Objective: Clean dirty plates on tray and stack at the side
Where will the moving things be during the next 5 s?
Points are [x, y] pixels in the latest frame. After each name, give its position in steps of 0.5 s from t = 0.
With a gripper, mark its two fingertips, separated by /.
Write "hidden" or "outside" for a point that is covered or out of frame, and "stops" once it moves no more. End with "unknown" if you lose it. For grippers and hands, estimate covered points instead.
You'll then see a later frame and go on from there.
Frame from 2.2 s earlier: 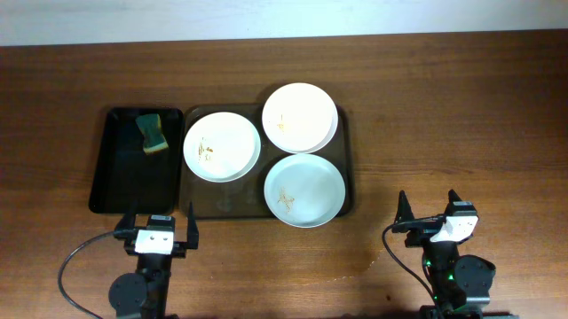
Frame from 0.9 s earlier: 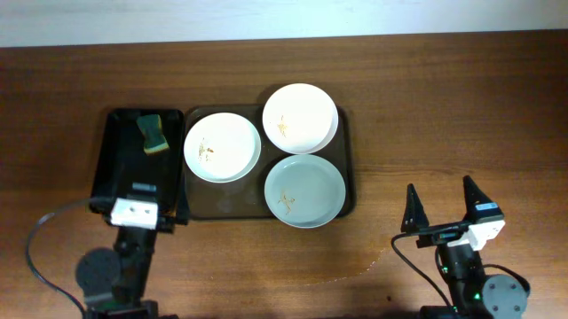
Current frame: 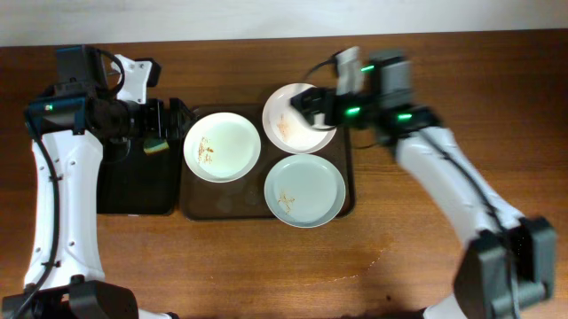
green and yellow sponge: [152, 134] [152, 134] [152, 134] [152, 134] [151, 134] [152, 139] [189, 129] [216, 148] [211, 155] [217, 155] [217, 161]
robot's left gripper: [153, 119]/[193, 118] [98, 134]/[141, 115] [111, 134]/[150, 121] [128, 122]/[159, 114] [151, 132]/[151, 132] [153, 140]/[153, 140] [177, 116]/[177, 116] [213, 144]/[213, 144] [225, 157]/[225, 157] [212, 174]/[212, 174] [217, 158]/[217, 158]
robot's right gripper: [291, 103]/[316, 103] [250, 139]/[263, 140] [255, 146]/[261, 146] [259, 150]/[259, 150] [259, 150]/[259, 150] [258, 150]/[259, 150] [266, 151]/[266, 151] stops

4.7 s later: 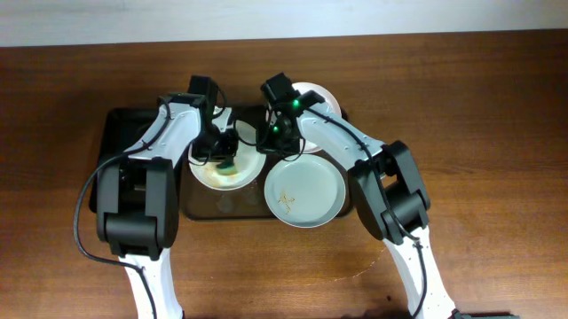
green and yellow sponge: [227, 159] [209, 162] [218, 159] [196, 142] [157, 136] [138, 135] [137, 134] [137, 133] [137, 132] [136, 129] [145, 125]
cream white plate: [227, 154] [227, 150] [227, 149] [227, 148] [226, 146] [234, 122] [279, 114] [345, 126] [411, 138] [448, 150] [449, 150]
robot's left gripper: [232, 161]/[232, 161] [202, 165]/[202, 165] [219, 160]/[219, 160] [208, 142]/[208, 142] [142, 135]/[142, 135] [140, 133]/[140, 133] [140, 132]/[140, 132] [140, 132]/[140, 132] [139, 130]/[139, 130] [138, 126]/[138, 126] [148, 122]/[148, 122]
robot's right gripper: [263, 152]/[263, 152] [263, 151]/[263, 152] [263, 151]/[263, 151] [263, 149]/[263, 150] [267, 144]/[268, 144] [262, 122]/[263, 121] [256, 113]/[256, 113] [247, 138]/[247, 137] [425, 118]/[425, 118] [473, 173]/[481, 182] [361, 149]/[379, 155]

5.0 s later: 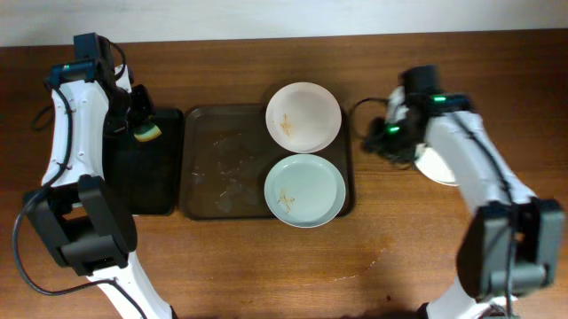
green and yellow sponge: [145, 125] [145, 125] [147, 126] [175, 133] [215, 152] [217, 163] [210, 161] [213, 175] [227, 156] [229, 162] [205, 139]
pale blue plate: [304, 191] [302, 190] [252, 179] [233, 167] [235, 161] [233, 161] [232, 161] [232, 170] [233, 168] [238, 167] [263, 161]
robot's left gripper: [148, 122]/[148, 122] [148, 122]/[148, 122] [148, 122]/[148, 122] [176, 130]/[176, 130] [220, 149]/[220, 149] [207, 163]/[207, 163] [237, 149]/[237, 149] [227, 178]/[227, 178] [213, 159]/[213, 159] [241, 159]/[241, 159] [196, 126]/[196, 126]
robot's right gripper: [361, 149]/[379, 155] [340, 191]/[341, 191] [283, 167]/[283, 167] [270, 168]/[270, 168] [274, 168]/[274, 168] stops

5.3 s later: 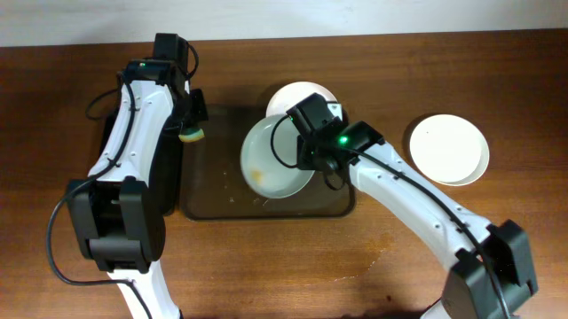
green and yellow sponge: [191, 125] [191, 124] [191, 124] [192, 123] [192, 122] [192, 122] [192, 121] [193, 121] [204, 125] [230, 132] [241, 137]
pale blue plate: [278, 157] [346, 152] [414, 147] [454, 145] [449, 148] stops
pinkish white plate: [304, 117] [304, 117] [304, 117] [304, 117] [304, 117] [273, 155] [253, 180] [254, 166] [254, 146] [254, 138] [254, 139]
robot's left gripper: [190, 123]/[190, 123] [190, 122]/[190, 122] [190, 121]/[190, 121] [190, 120]/[190, 120] [190, 119]/[190, 119] [190, 119]/[190, 119] [190, 118]/[190, 118] [190, 117]/[190, 117] [193, 116]/[193, 116] [237, 130]/[237, 130] [244, 122]/[244, 122]
robot's right gripper: [319, 152]/[319, 152] [322, 136]/[322, 136] [408, 129]/[409, 129] [475, 156]/[488, 167] [333, 116]/[348, 123] [301, 173]/[305, 175] [272, 153]/[291, 144] [272, 156]/[273, 156] [288, 145]/[292, 146] stops

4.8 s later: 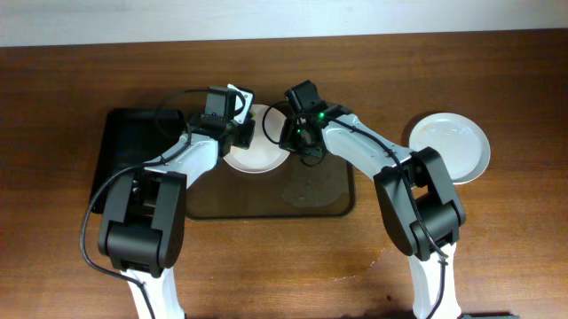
green and yellow sponge: [243, 131] [238, 146] [241, 143] [234, 136] [234, 129] [219, 124] [204, 119] [194, 116] [175, 132] [149, 159] [149, 159]
pinkish white plate: [254, 138] [254, 139] [253, 140] [252, 139] [269, 136] [314, 125] [359, 114] [421, 135] [448, 147] stops
robot's left gripper: [242, 125]/[242, 125] [239, 151]/[239, 151] [249, 126]/[249, 126] [239, 159]/[239, 159] [203, 115]/[203, 115] [204, 117]/[204, 117] [204, 117]/[204, 117] [203, 116]/[203, 116] [141, 123]/[141, 123] [115, 117]/[162, 104] [100, 99]/[155, 85]
robot's right gripper: [292, 145]/[292, 145] [292, 145]/[292, 145] [292, 144]/[292, 144] [289, 144]/[289, 144] [289, 152]/[289, 152] [310, 138]/[310, 138] [374, 120]/[374, 120] [482, 164]/[484, 166] [424, 121]/[455, 141] [411, 127]/[450, 143] [455, 190]/[512, 202]

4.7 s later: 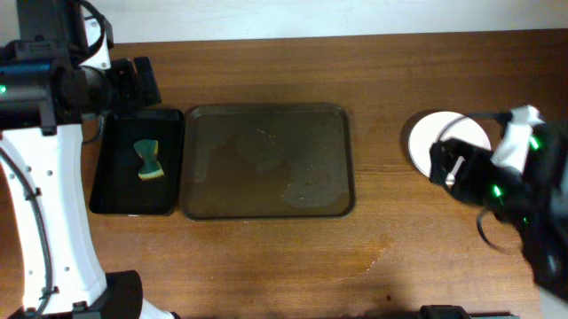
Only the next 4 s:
robot's left gripper: [100, 99]/[155, 85] [100, 99]/[155, 85] [101, 99]/[156, 85] [101, 99]/[156, 85] [101, 99]/[156, 85] [51, 96]/[125, 91] [118, 191]/[175, 191] [139, 201]/[189, 204] [139, 201]/[189, 204]
robot's right gripper: [432, 146]/[483, 162] [464, 181]/[523, 195] [420, 183]/[468, 185] [407, 190]/[451, 192] stops

